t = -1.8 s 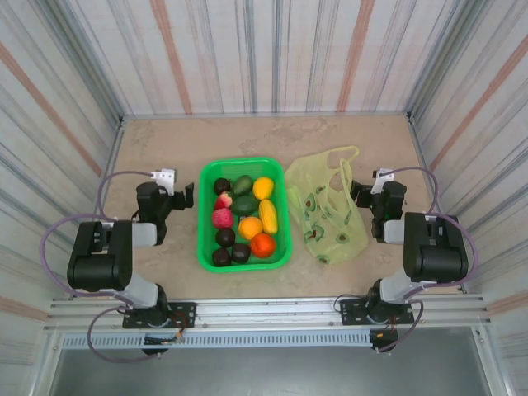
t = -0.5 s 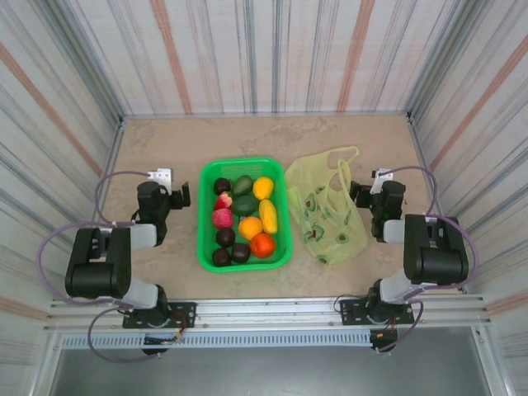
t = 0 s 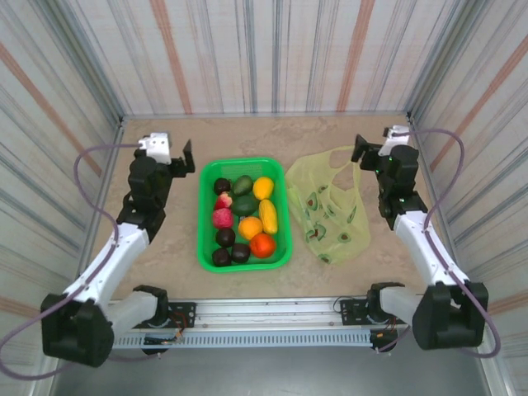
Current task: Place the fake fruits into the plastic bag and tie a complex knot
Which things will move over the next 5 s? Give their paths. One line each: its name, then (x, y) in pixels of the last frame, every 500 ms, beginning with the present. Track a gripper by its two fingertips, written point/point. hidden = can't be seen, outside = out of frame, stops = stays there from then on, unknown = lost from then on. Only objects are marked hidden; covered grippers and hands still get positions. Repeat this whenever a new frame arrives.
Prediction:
green plastic basket of fake fruit: (244, 215) (244, 215) (244, 215) (244, 215) (243, 199) (241, 178) (240, 173) (240, 168) (238, 146) (238, 136) (238, 134)
dark green avocado: (244, 205) (244, 205) (244, 205) (244, 205) (244, 192) (241, 170) (241, 166) (241, 162) (240, 146) (239, 133) (239, 130)
round pink-red fruit: (222, 218) (222, 218) (222, 218) (222, 218) (222, 204) (221, 181) (220, 177) (220, 172) (220, 153) (220, 141) (219, 139)
olive green avocado: (242, 185) (242, 185) (242, 185) (242, 185) (240, 173) (239, 154) (238, 150) (238, 147) (238, 131) (238, 119) (238, 116)
robot's left gripper: (156, 143)/(189, 143) (171, 167)/(204, 170) (178, 231)/(206, 230) (178, 225)/(204, 218) (165, 217)/(194, 213) (163, 217)/(192, 213) (164, 218)/(194, 214) (165, 218)/(194, 214) stops
robot's right gripper: (358, 137)/(389, 141) (329, 163)/(358, 162) (282, 234)/(298, 228) (250, 274)/(263, 253) (252, 261)/(259, 250) (241, 186)/(251, 179) (235, 190)/(245, 181) (239, 241)/(240, 240) (235, 187)/(239, 184) (263, 167)/(279, 162) (340, 156)/(353, 166)

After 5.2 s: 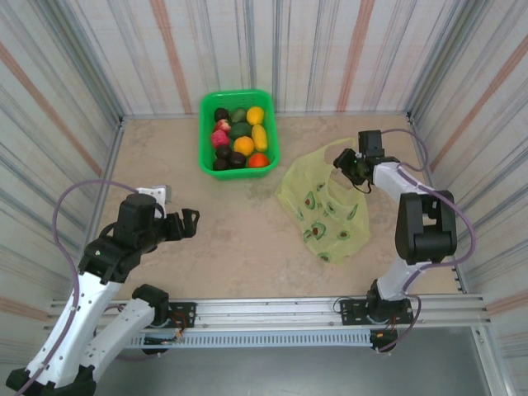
yellow-green plastic bag: (323, 204) (325, 198) (311, 192) (296, 191) (290, 200) (283, 201) (275, 203) (262, 194) (255, 181) (269, 166) (260, 193)
robot's left gripper: (169, 217)/(198, 214) (169, 218)/(198, 214) (190, 206)/(216, 207) (253, 169)/(270, 179) (260, 158)/(279, 161) (265, 152)/(281, 154) (274, 148)/(283, 150) (262, 135)/(262, 135) (270, 134)/(270, 134) (278, 204)/(278, 204) (254, 244)/(254, 244)
robot's right gripper: (335, 161)/(347, 172) (329, 152)/(329, 152) (314, 124)/(314, 124) (290, 162)/(290, 162) (279, 165)/(279, 165) (270, 171)/(270, 171) (269, 169)/(269, 169) (267, 176)/(284, 166) (265, 226)/(273, 220) (250, 196)/(266, 192) (261, 238)/(275, 225)

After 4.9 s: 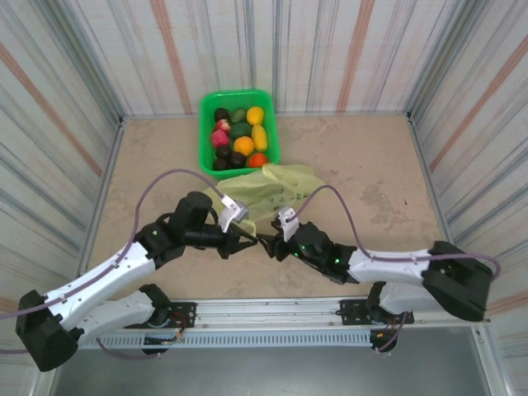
green plastic basket of fake fruit: (238, 134) (238, 134) (239, 134) (250, 139) (305, 159) (330, 168) (337, 174) (353, 188) (363, 197) stops
yellow-green plastic bag: (262, 192) (255, 198) (256, 216) (249, 219) (247, 223) (249, 223) (252, 219) (254, 218) (256, 218) (258, 214) (257, 203)
dark green avocado: (239, 130) (239, 130) (240, 130) (251, 134) (300, 154) (324, 164) (333, 169) (346, 183) (354, 191) hidden hidden
round pink-red fruit: (219, 139) (219, 139) (220, 139) (231, 144) (286, 168) (313, 180) (323, 187) (334, 200) (341, 208) hidden hidden
olive green avocado: (238, 116) (238, 116) (238, 116) (246, 120) (289, 140) (310, 149) (317, 154) (333, 167) (342, 174) (342, 174) hidden
robot's left gripper: (256, 241)/(256, 241) (236, 227)/(236, 227) (226, 226)/(226, 226) (209, 214)/(209, 214) (201, 211)/(201, 211) (201, 205)/(201, 205) (207, 193)/(207, 193) (205, 191)/(205, 191) (217, 188)/(217, 188) (223, 187)/(224, 187) (219, 192)/(219, 192)
robot's right gripper: (257, 235)/(271, 224) (302, 192)/(317, 185) (275, 154)/(295, 157) (279, 158)/(291, 162) (348, 176)/(363, 185) (384, 182)/(394, 189) (383, 197)/(383, 197) (405, 223)/(406, 223) (293, 189)/(311, 187) (222, 199)/(245, 185) (257, 176)/(271, 171)

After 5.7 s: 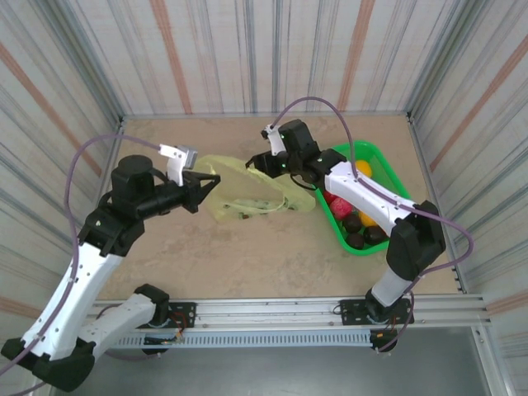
yellow-green plastic bag: (256, 188) (250, 198) (251, 201) (251, 201) (251, 201) (251, 201) (251, 201) (251, 201) (250, 200) (247, 201) (252, 200)
dark green avocado: hidden (354, 191) (354, 191) (353, 191) (349, 188) (334, 172) (311, 180) (275, 208) (244, 209) (251, 182) hidden
robot's left gripper: (218, 179)/(218, 180) (221, 167)/(221, 167) (222, 168)/(222, 168) (222, 169)/(222, 169) (223, 170)/(223, 170) (222, 170)/(222, 170) (222, 169)/(222, 169) (224, 168)/(224, 168) (222, 170)/(222, 170) (229, 183)/(229, 184) (231, 190)/(231, 190)
robot's right gripper: (248, 166)/(269, 158) (280, 145)/(297, 144) (343, 161)/(364, 171) (347, 180)/(367, 193) (343, 187)/(361, 200) (349, 167)/(365, 177) (298, 173)/(313, 170) (262, 237)/(271, 220) (236, 214)/(251, 200) (237, 192)/(253, 183) (255, 186)/(278, 180)

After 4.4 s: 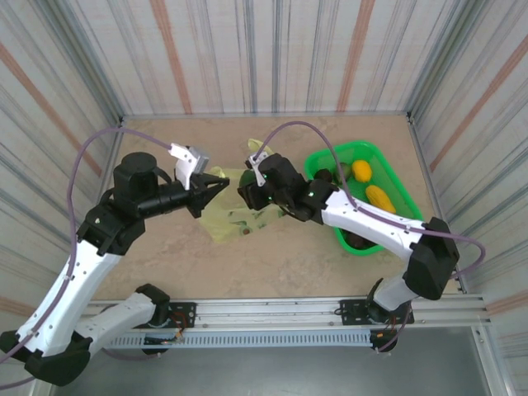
yellow-green plastic bag: (247, 200) (248, 203) (269, 191) (264, 189) (268, 187) (270, 191) (269, 190) (266, 192) (261, 196) stops
dark green avocado: (251, 182) hidden (264, 204) (264, 204) (264, 204) (265, 204) (264, 207) (261, 210) (257, 213) stops
round pink-red fruit: hidden hidden hidden hidden hidden (341, 208) (341, 208) (341, 208) (341, 207) (340, 191) (288, 181)
robot's left gripper: (227, 182)/(228, 182) (230, 186)/(230, 186) (226, 205)/(226, 205) (236, 206)/(236, 207) (235, 186)/(235, 186) (236, 172)/(236, 172) (229, 166)/(229, 166) (225, 162)/(225, 162) (226, 165)/(226, 165) stops
robot's right gripper: (240, 191)/(256, 182) (244, 194)/(268, 185) (282, 177)/(305, 180) (265, 179)/(286, 179) (256, 185)/(273, 178) (296, 171)/(308, 165) (334, 162)/(351, 172) (336, 197)/(357, 207) (332, 202)/(350, 209) (342, 177)/(360, 184) (284, 182)/(299, 175)

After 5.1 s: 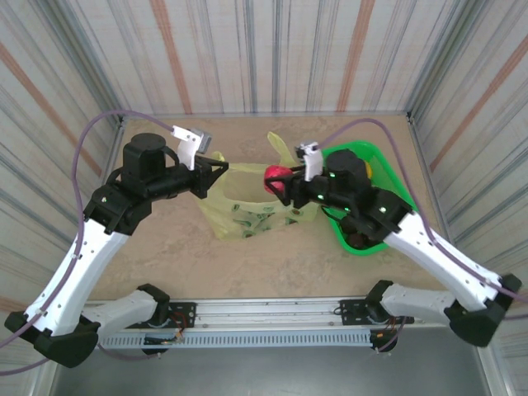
round pink-red fruit: (278, 179) (242, 200) (228, 230) stops
olive green avocado: hidden (342, 173) (342, 173) hidden (342, 173) (342, 173) (341, 173) (334, 176) (323, 180) (303, 184) (248, 189)
robot's right gripper: (268, 181)/(285, 173) (233, 192)/(252, 185) (242, 187)/(259, 181) (275, 175)/(288, 170) (335, 166)/(348, 174) (336, 168)/(352, 178) (334, 168)/(351, 175) (336, 171)/(350, 176) (319, 160)/(335, 162) (293, 197)/(305, 189) (242, 196)/(256, 188)

